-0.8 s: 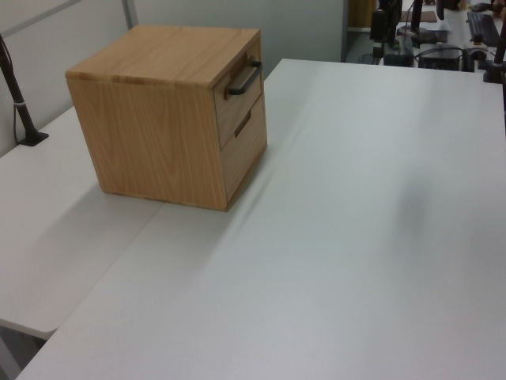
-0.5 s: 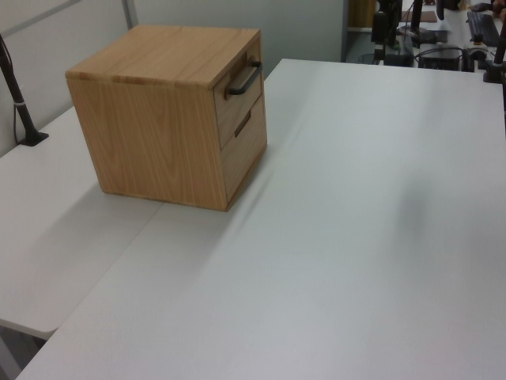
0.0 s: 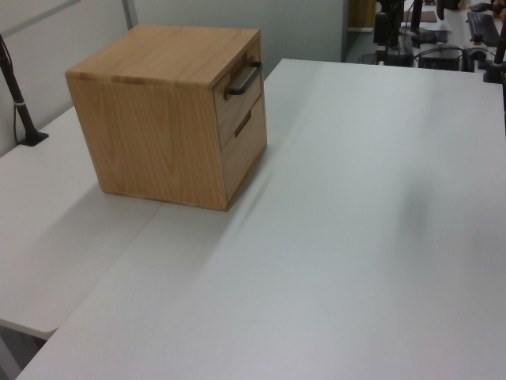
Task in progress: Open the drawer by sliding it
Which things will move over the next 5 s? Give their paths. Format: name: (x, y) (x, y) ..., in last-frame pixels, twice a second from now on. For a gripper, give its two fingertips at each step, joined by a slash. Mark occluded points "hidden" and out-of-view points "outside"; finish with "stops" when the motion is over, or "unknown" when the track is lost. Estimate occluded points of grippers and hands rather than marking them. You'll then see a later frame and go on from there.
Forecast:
wooden drawer with black handle: (195, 89) (195, 89) (195, 89) (195, 89) (195, 89) (195, 90) (204, 91) (232, 92) (275, 94) (293, 95) (294, 96)
gripper: (393, 47)/(382, 61) (380, 50)/(365, 60) (335, 61)/(302, 53) (296, 75)/(268, 58) (265, 88)/(244, 71) (253, 82)/(248, 77) (259, 82)/(254, 78) (291, 85)/(285, 81) (343, 83)/(337, 80) (374, 85)/(355, 78) (406, 58)/(387, 61)

